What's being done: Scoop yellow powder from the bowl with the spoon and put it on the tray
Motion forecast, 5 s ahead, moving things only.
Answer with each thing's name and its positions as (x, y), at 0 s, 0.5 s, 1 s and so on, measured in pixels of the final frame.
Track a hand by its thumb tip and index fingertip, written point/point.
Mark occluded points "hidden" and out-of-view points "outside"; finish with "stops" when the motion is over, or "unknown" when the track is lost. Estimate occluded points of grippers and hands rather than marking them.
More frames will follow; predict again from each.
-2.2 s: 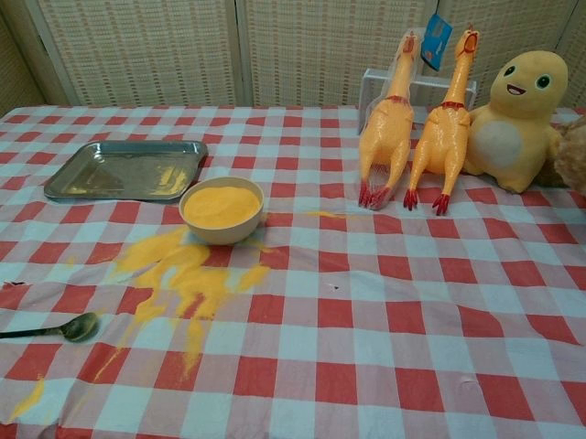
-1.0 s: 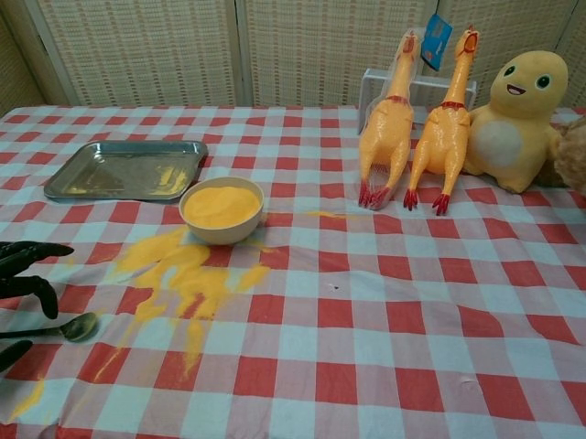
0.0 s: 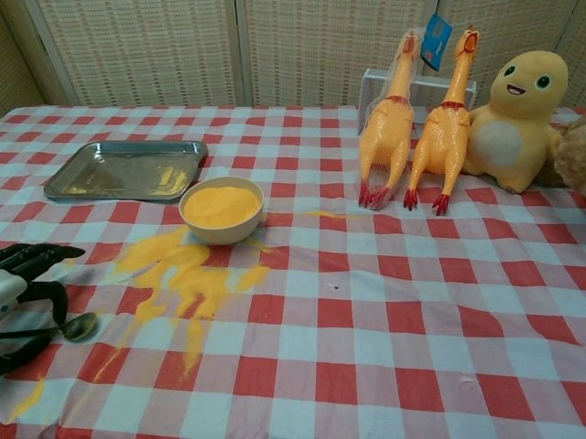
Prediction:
dark metal spoon: (53, 330) (52, 331) (50, 331) (49, 330) (51, 329) (46, 316) (59, 245) (129, 194) (190, 192) (194, 199) (192, 202)
five-fingered robot hand: (49, 338)/(60, 323) (52, 334)/(56, 326) (51, 334)/(52, 325) (49, 334)/(51, 326) (52, 333)/(54, 326) (47, 319)/(51, 312) (59, 249)/(63, 242) (125, 198)/(129, 191) (182, 194)/(187, 188) (190, 194)/(197, 188) (174, 186)/(186, 180)

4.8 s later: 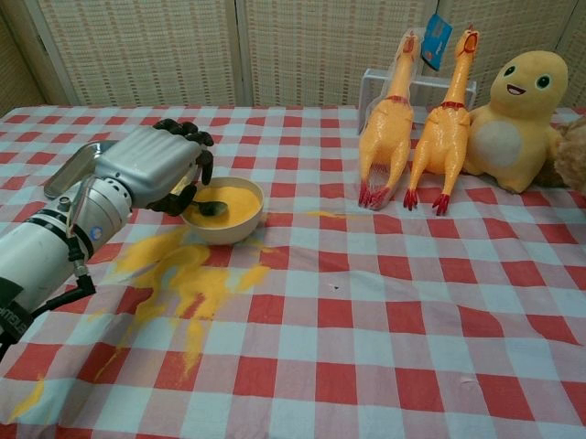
five-fingered robot hand: (192, 187)/(205, 183) (147, 183)/(156, 175) (128, 194)/(149, 167) (136, 199)/(152, 180) (141, 200)/(151, 188) (139, 201)/(144, 195) (137, 201)/(142, 194) (136, 202)/(143, 193) (135, 202)/(142, 195) stops

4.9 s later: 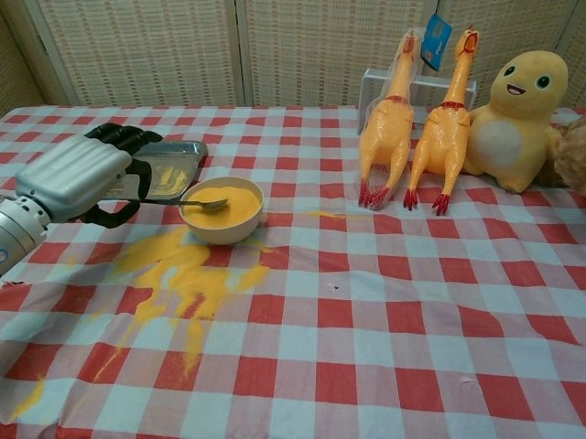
dark metal spoon: (186, 204) (189, 204) (190, 209) (190, 207) (192, 199) (197, 189) (199, 188) (194, 187) (192, 170) (198, 171) (197, 197)
five-fingered robot hand: (137, 204)/(142, 198) (138, 203)/(142, 198) (138, 200)/(143, 195) (139, 194)/(143, 188) (142, 179)/(146, 173) (147, 166)/(151, 160) (151, 163)/(155, 157) (149, 160)/(153, 155) (146, 145)/(150, 139) (151, 145)/(155, 139) (150, 168)/(155, 163)

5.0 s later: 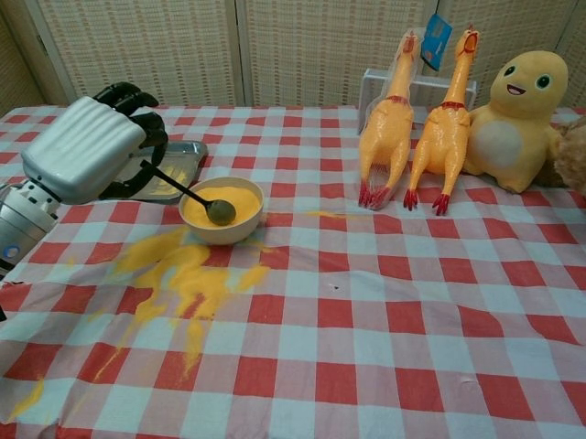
dark metal spoon: (197, 197) (188, 181) (192, 166) (195, 172) (195, 180) (188, 189) (181, 169) (185, 175) (187, 181) (181, 186) (179, 183)
five-fingered robot hand: (150, 168)/(155, 163) (144, 155)/(149, 149) (148, 140)/(151, 134) (151, 147)/(155, 141) (149, 159)/(153, 154) (141, 165)/(146, 158) (141, 139)/(146, 134) (146, 153)/(150, 147) (146, 165)/(151, 160) (139, 170)/(144, 164) (137, 156)/(143, 151)

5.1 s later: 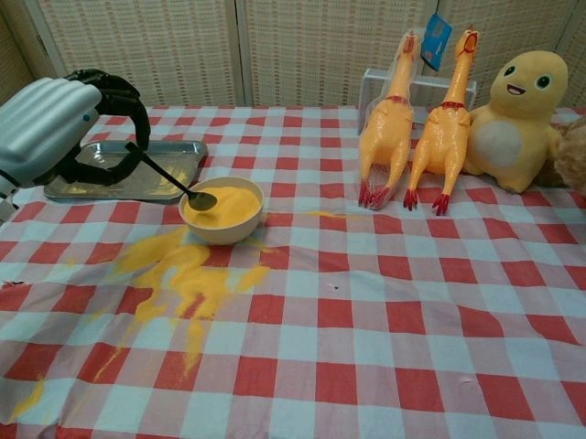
dark metal spoon: (179, 182) (190, 189) (180, 186) (180, 179) (186, 162) (178, 144) (146, 130) (119, 144) (111, 159) (112, 175) (114, 187)
five-fingered robot hand: (137, 153)/(143, 147) (150, 159)/(155, 153) (138, 153)/(143, 147) (142, 145)/(146, 139) (147, 130)/(152, 124) (135, 109)/(139, 103) (104, 99)/(109, 93) (81, 116)/(85, 110) (73, 135)/(78, 130) (68, 145)/(75, 126) (73, 146)/(84, 100)

